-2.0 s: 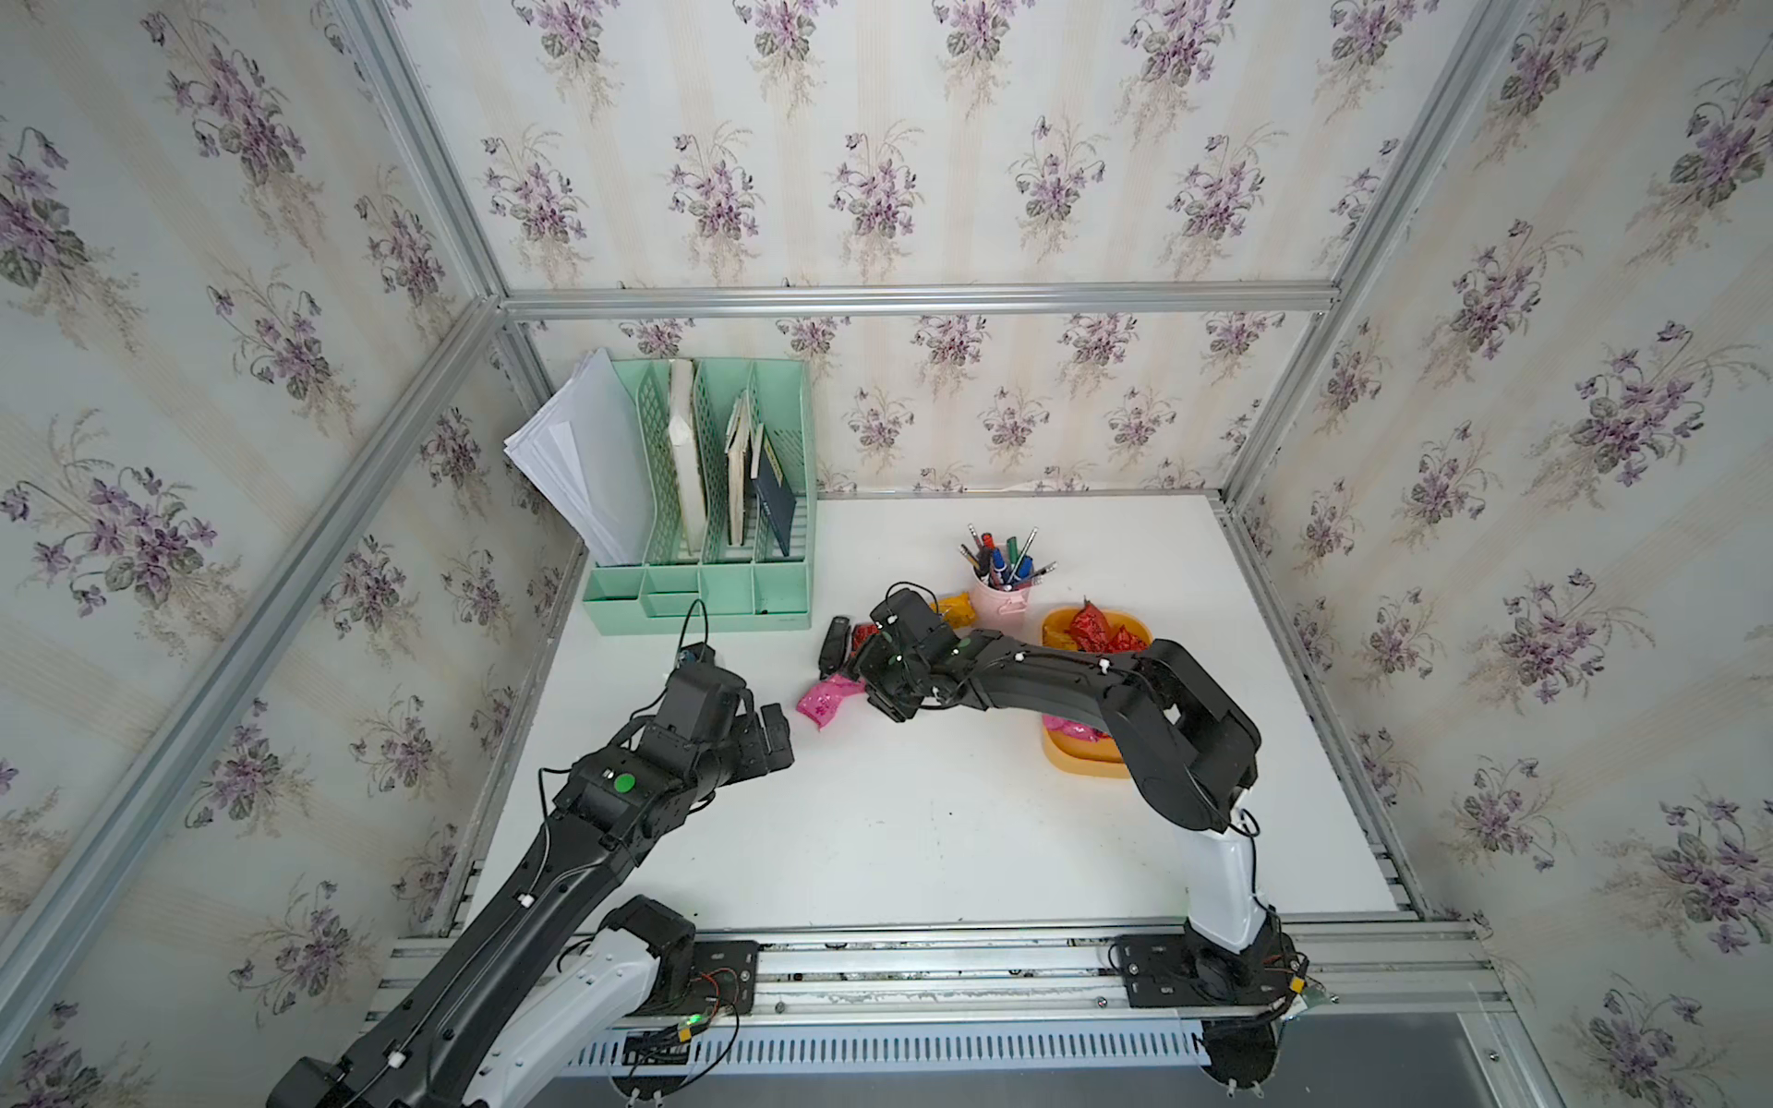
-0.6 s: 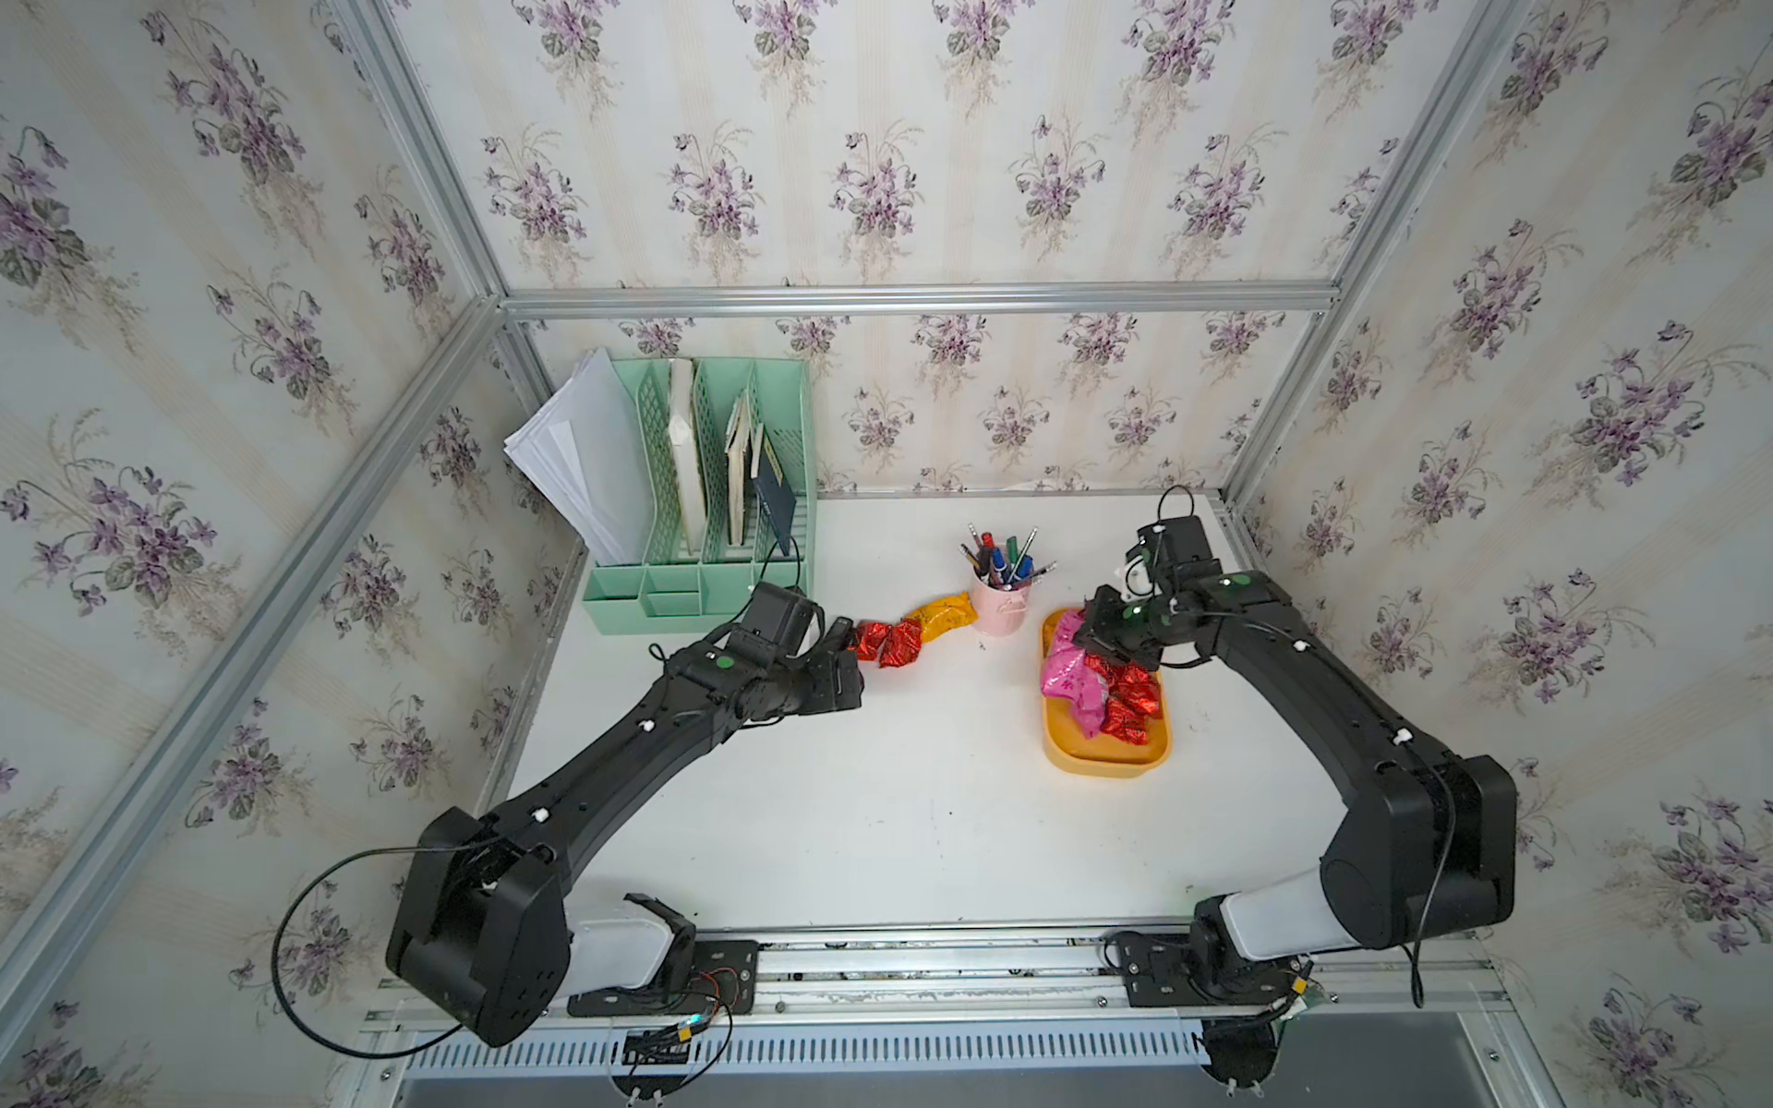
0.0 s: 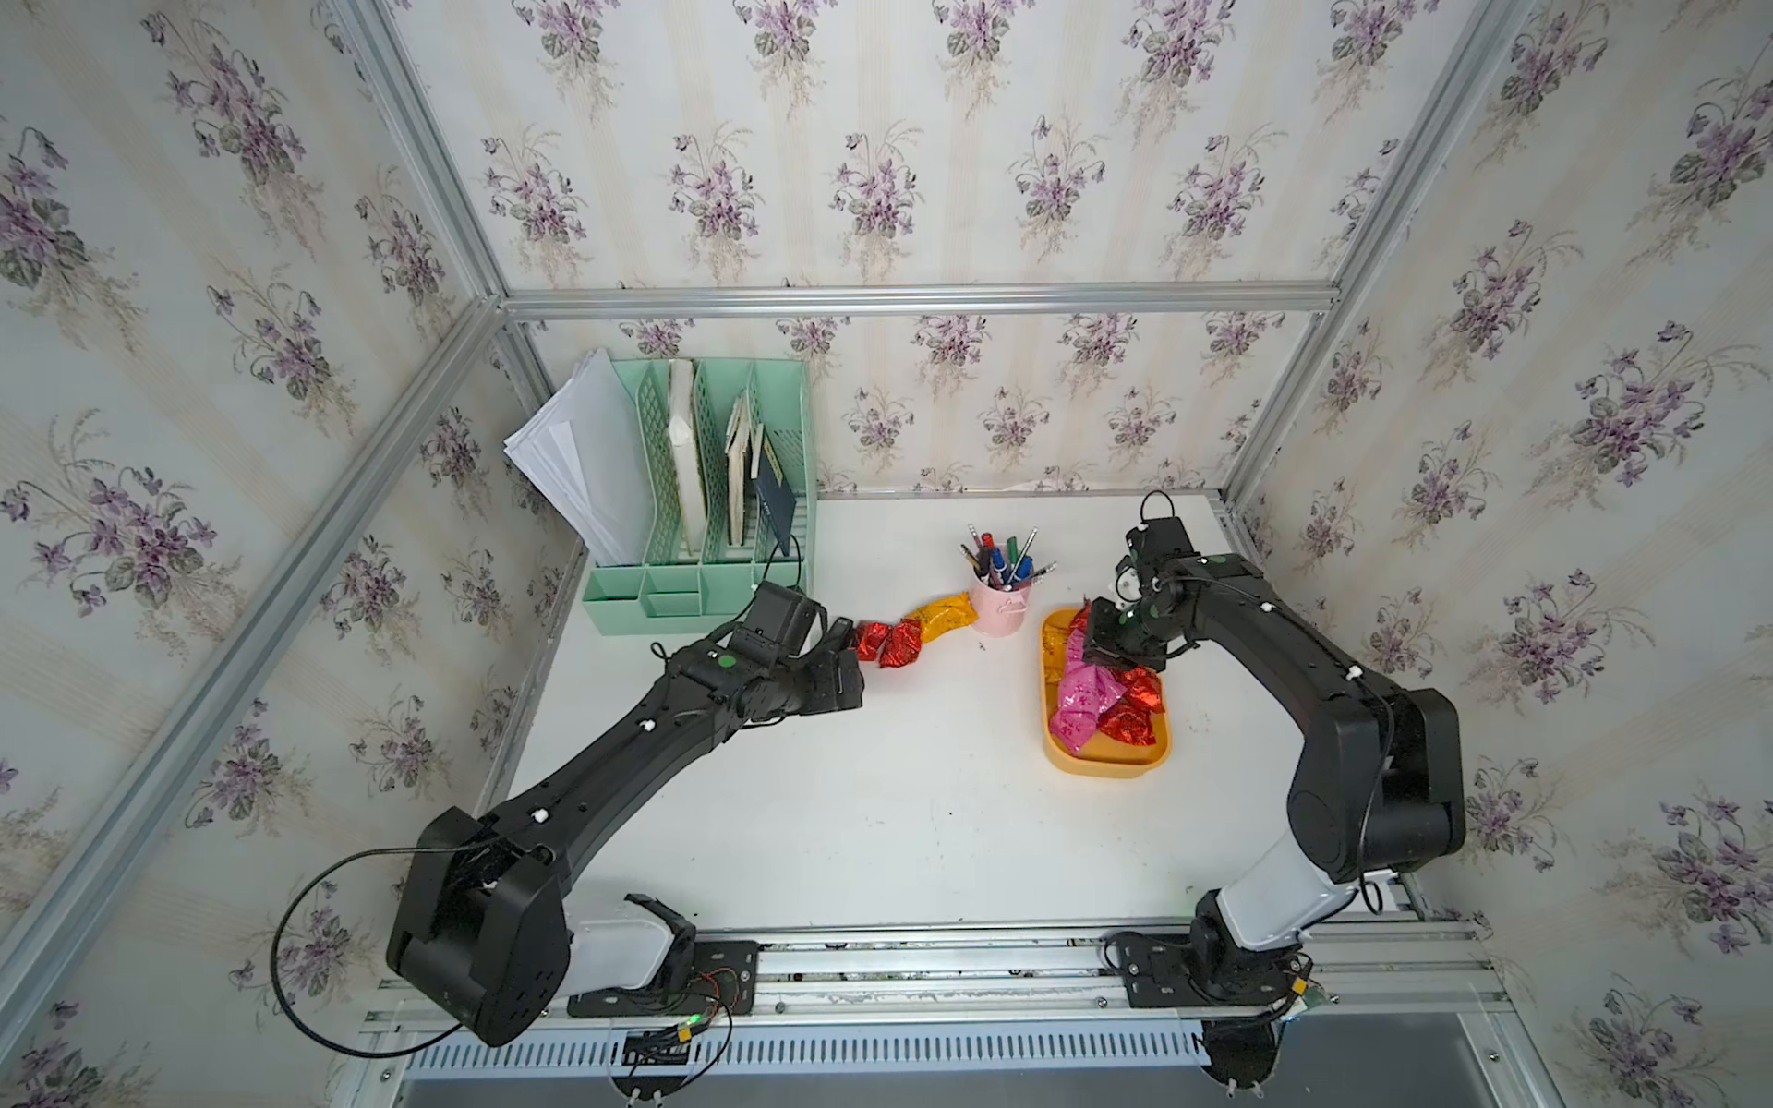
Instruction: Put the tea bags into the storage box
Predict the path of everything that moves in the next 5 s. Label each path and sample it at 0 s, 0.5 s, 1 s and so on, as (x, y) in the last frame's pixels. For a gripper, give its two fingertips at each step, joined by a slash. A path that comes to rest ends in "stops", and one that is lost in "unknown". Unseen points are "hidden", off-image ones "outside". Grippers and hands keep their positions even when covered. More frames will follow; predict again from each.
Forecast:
red tea bag: (900, 643) (900, 643) (900, 643) (900, 643) (900, 643) (903, 647) (903, 653) (944, 682) (1110, 723) stops
robot's left gripper: (795, 694)/(862, 684) (791, 691)/(858, 680) (787, 690)/(856, 679) (786, 688)/(855, 678) (769, 700)/(839, 692) (747, 715)/(818, 707) (744, 716)/(815, 707) (756, 727)/(824, 710) (800, 695)/(867, 683) stops
robot's right gripper: (1083, 658)/(1085, 659) (1074, 673)/(1077, 673) (1065, 666)/(1080, 668) (1003, 614)/(1048, 623) (908, 633)/(946, 649) (888, 636)/(924, 652) (900, 645)/(915, 652) (933, 674)/(947, 676) (1091, 687)/(1105, 693) (1085, 696)/(1121, 712) (1082, 661)/(1105, 670)

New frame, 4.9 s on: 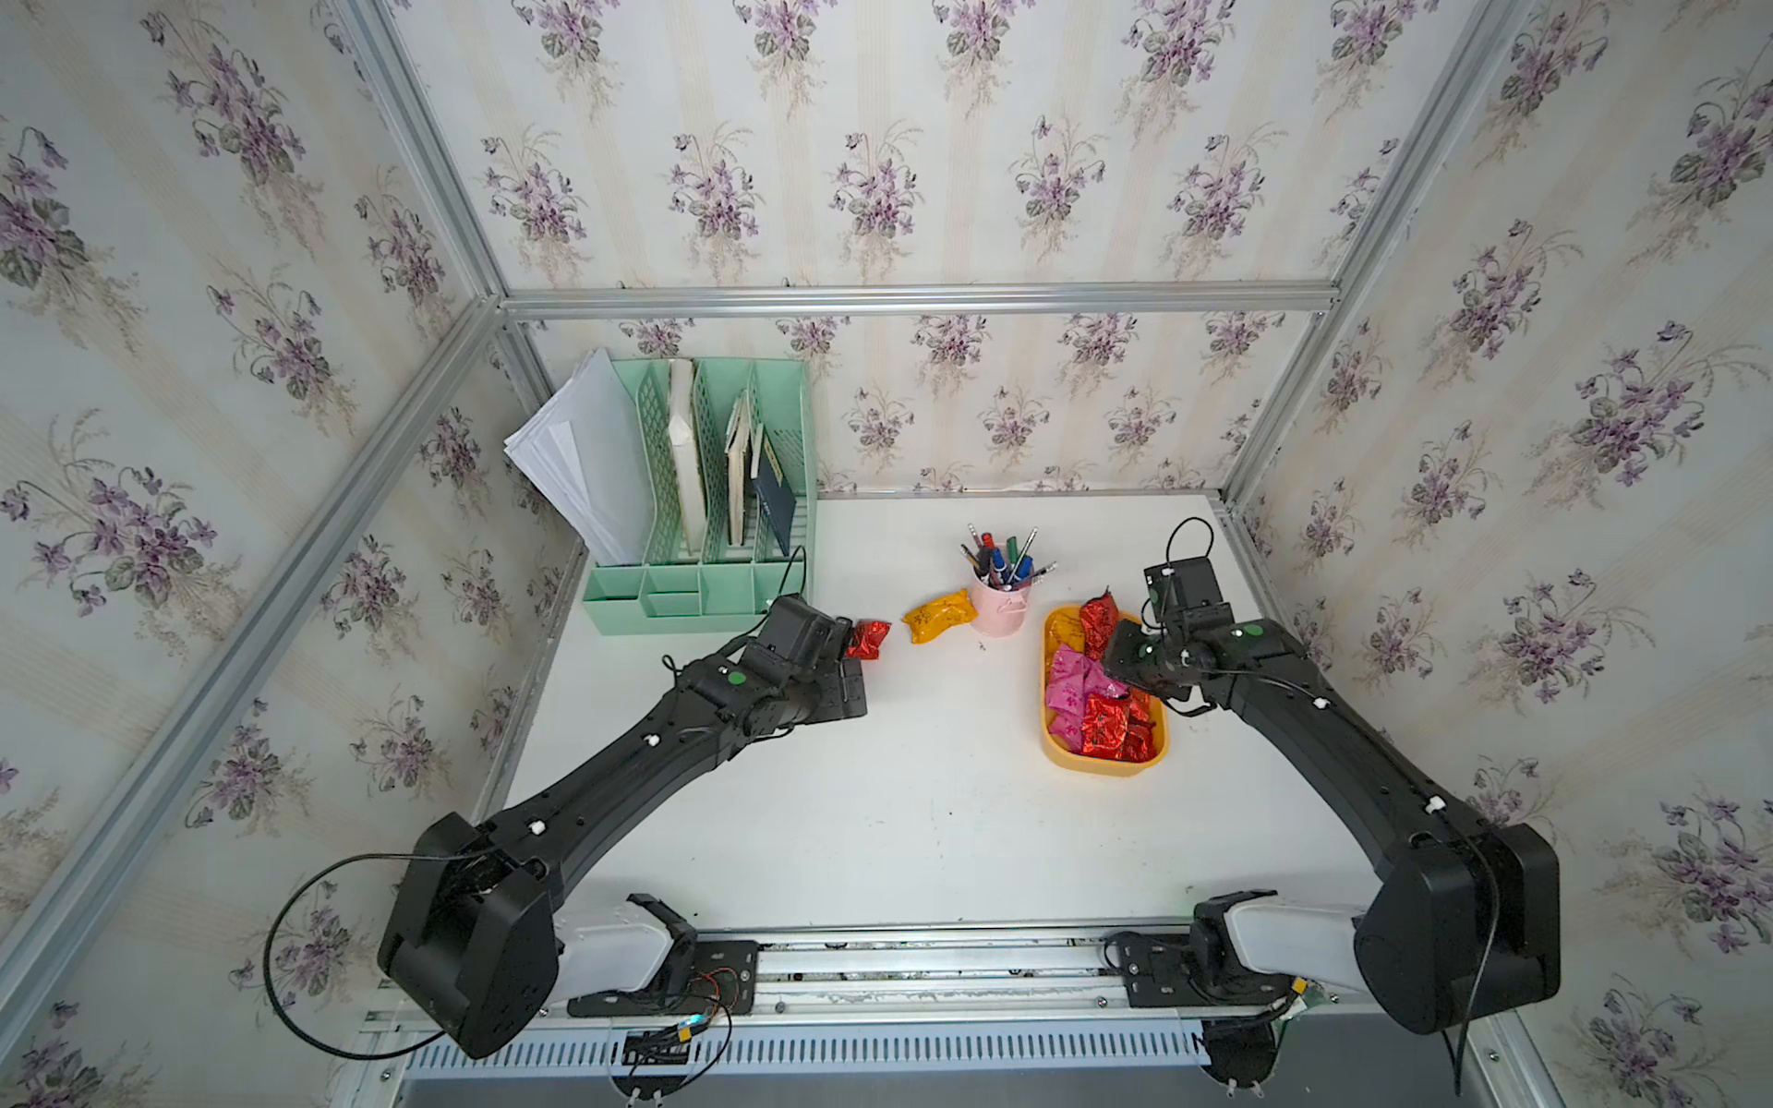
red tea bag: (870, 640) (870, 640) (866, 642) (867, 645) (885, 652) (989, 689) (1052, 715) (1095, 709) (1112, 693) stops
robot's left gripper: (792, 699)/(861, 688) (772, 713)/(843, 702) (733, 728)/(806, 718) (717, 743)/(791, 731) (725, 739)/(798, 726) (781, 700)/(849, 691) (822, 677)/(889, 673) (801, 686)/(870, 681) (804, 679)/(874, 675) (798, 686)/(868, 682) (789, 691)/(859, 689)
robot's right gripper: (1101, 659)/(1125, 668) (952, 669)/(986, 684) (868, 630)/(899, 646) (858, 634)/(877, 644) (875, 637)/(886, 641) (979, 682)/(991, 684) (1056, 692)/(1068, 695) (1066, 685)/(1080, 687) (1110, 661)/(1125, 667) (1092, 617)/(1134, 634) (971, 643)/(1005, 665)

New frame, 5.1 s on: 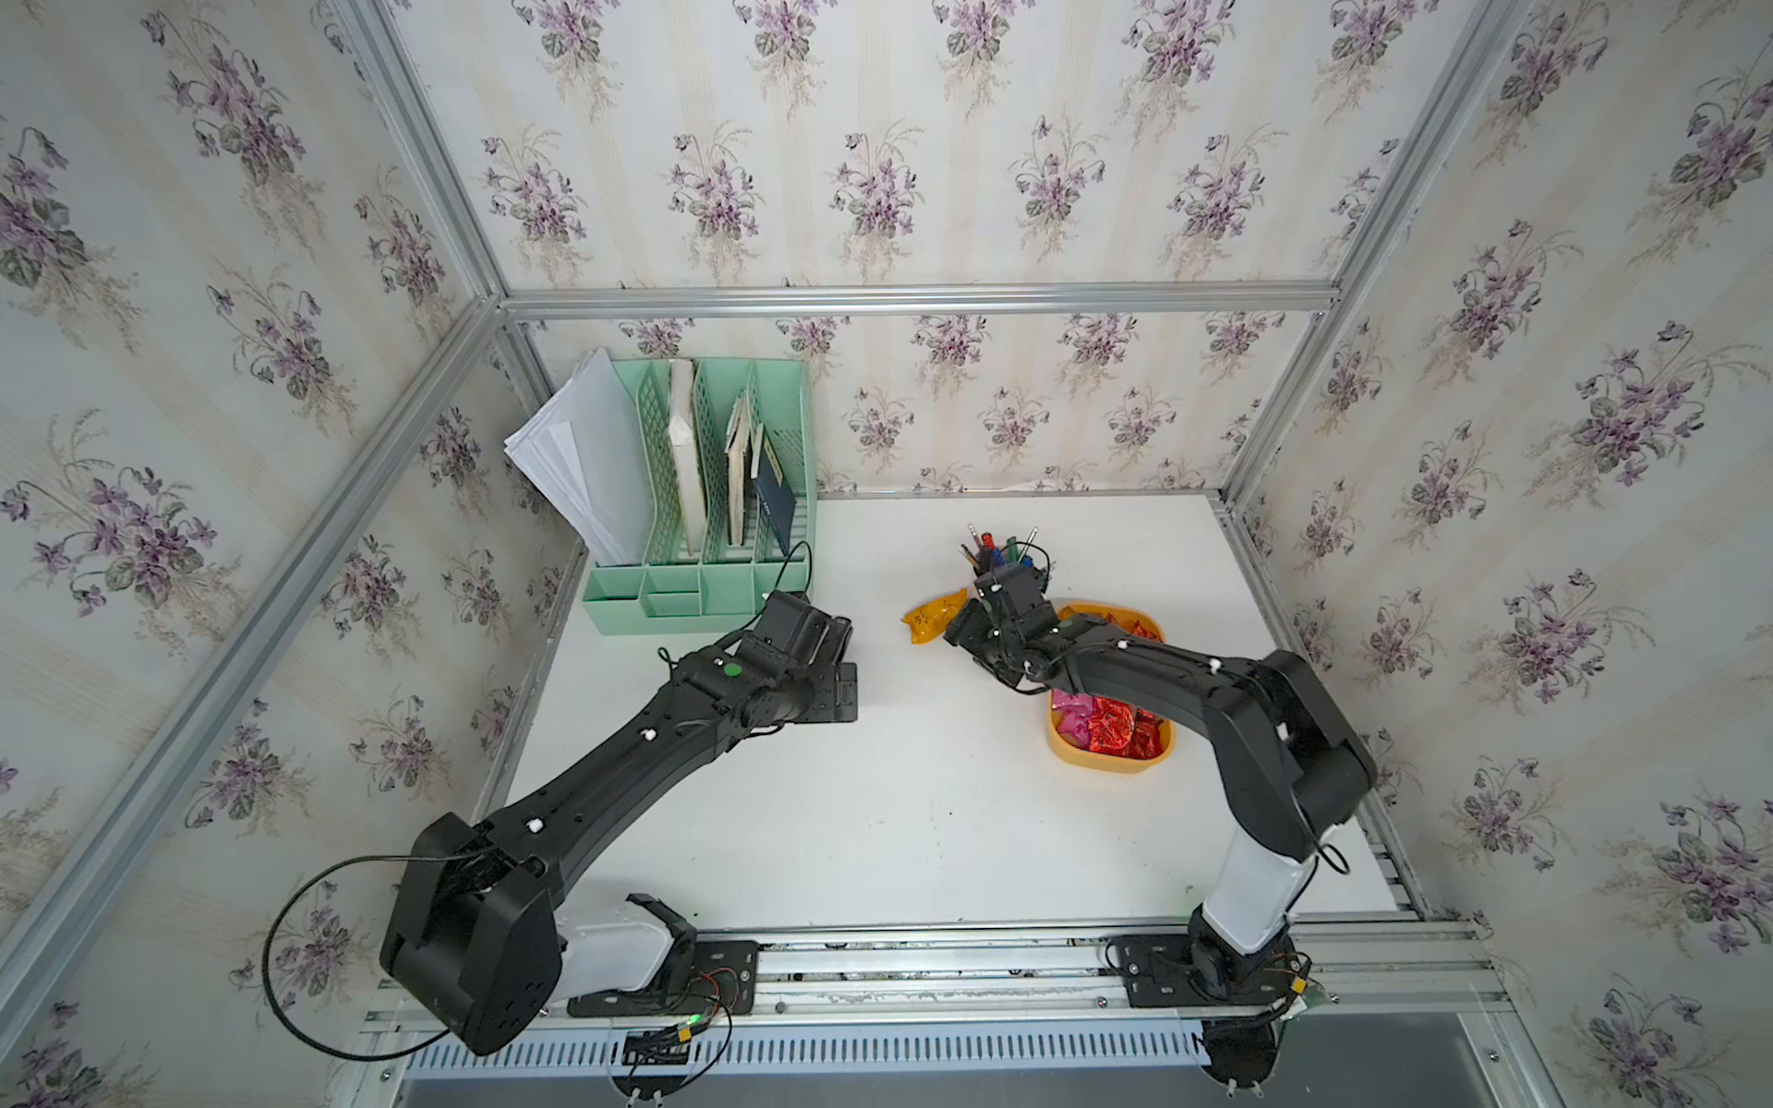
yellow tea bag: (939, 615) (922, 618) (921, 608) (920, 598) (955, 591) (1068, 661) (1092, 716) stops
robot's left gripper: (782, 695)/(852, 692) (762, 684)/(832, 683) (754, 691)/(824, 689) (749, 701)/(820, 694) (749, 704)/(820, 696) (785, 679)/(853, 672) (789, 681)/(858, 675) (765, 659)/(837, 656) (753, 672)/(825, 670) (704, 665)/(778, 664) (648, 663)/(719, 661)
robot's right gripper: (949, 627)/(986, 656) (917, 586)/(949, 616) (918, 601)/(927, 608) (925, 588)/(927, 589) (946, 563)/(948, 564) (1080, 655)/(1083, 656) (1096, 690)/(1100, 691) (1087, 674)/(1103, 681) (1079, 720)/(1086, 724) (1120, 649)/(1159, 677) (1179, 658)/(1226, 687)

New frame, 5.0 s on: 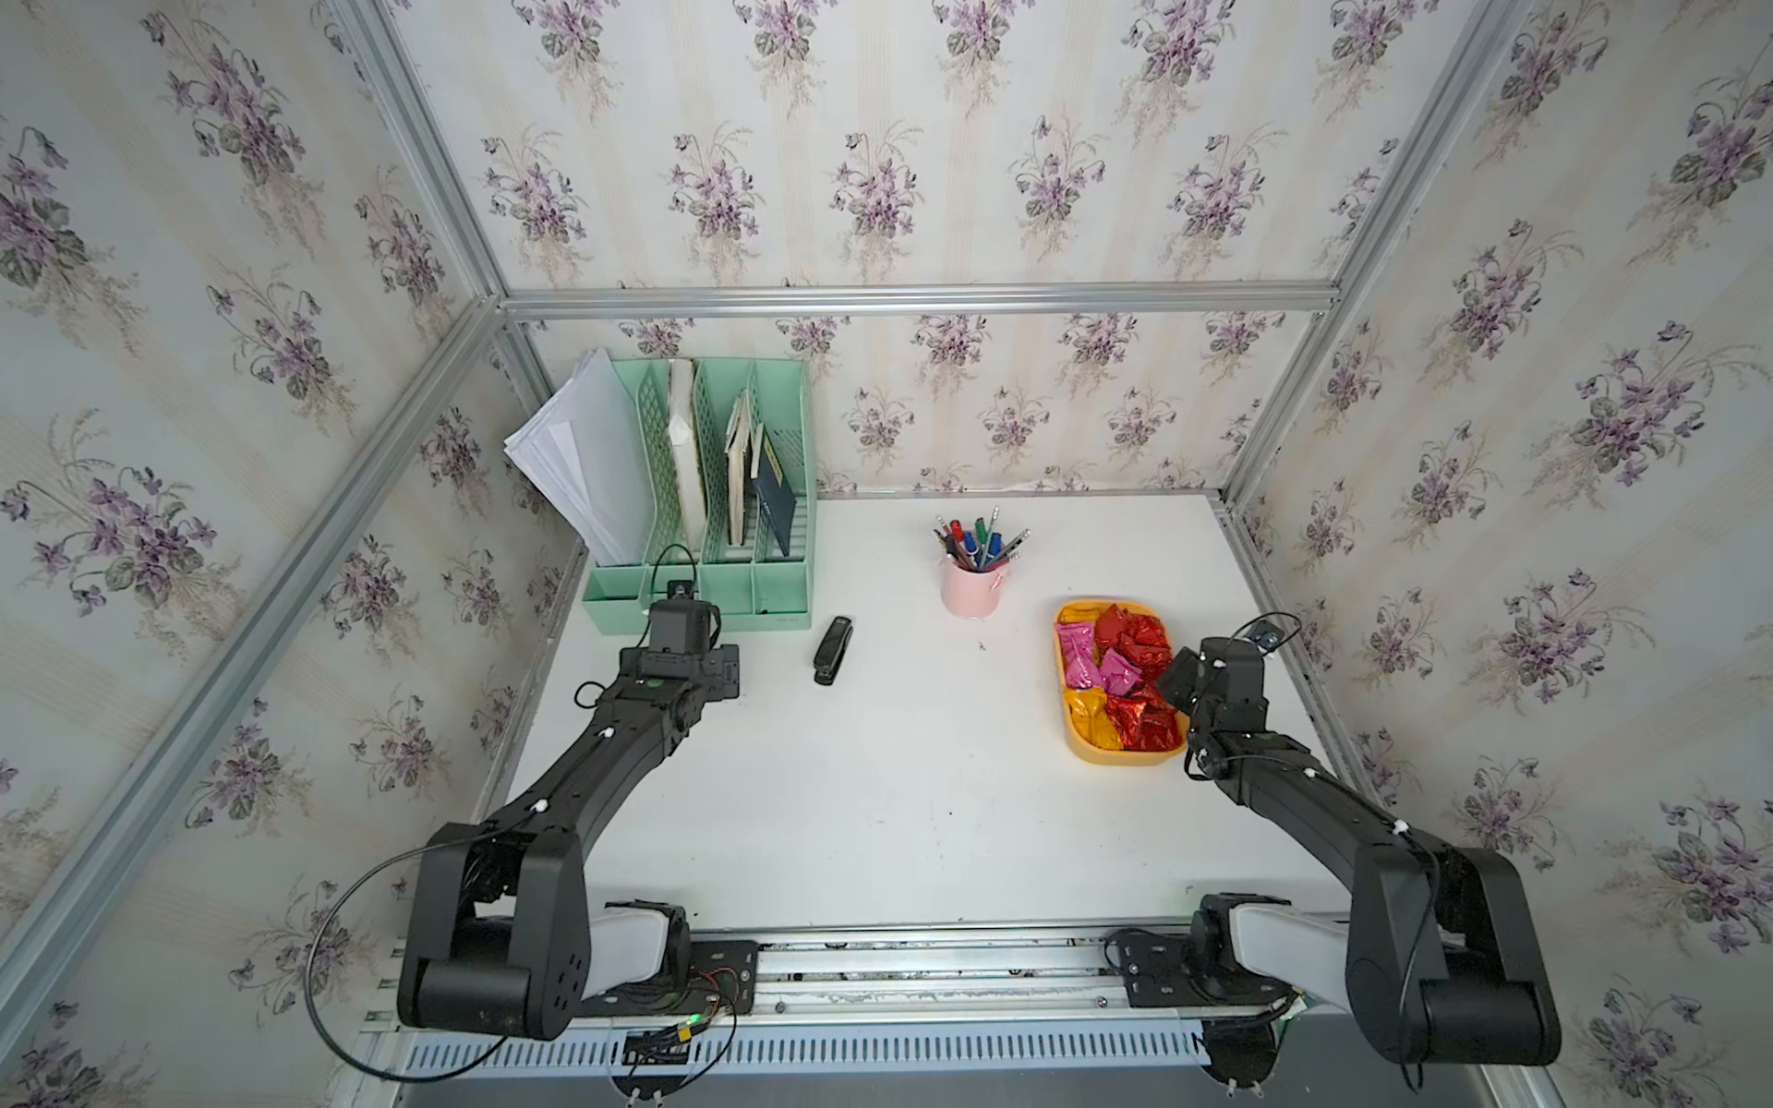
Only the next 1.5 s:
robot's right gripper: (1181, 659)/(1227, 689) (1166, 639)/(1220, 657) (1146, 629)/(1214, 645) (1127, 625)/(1195, 633)

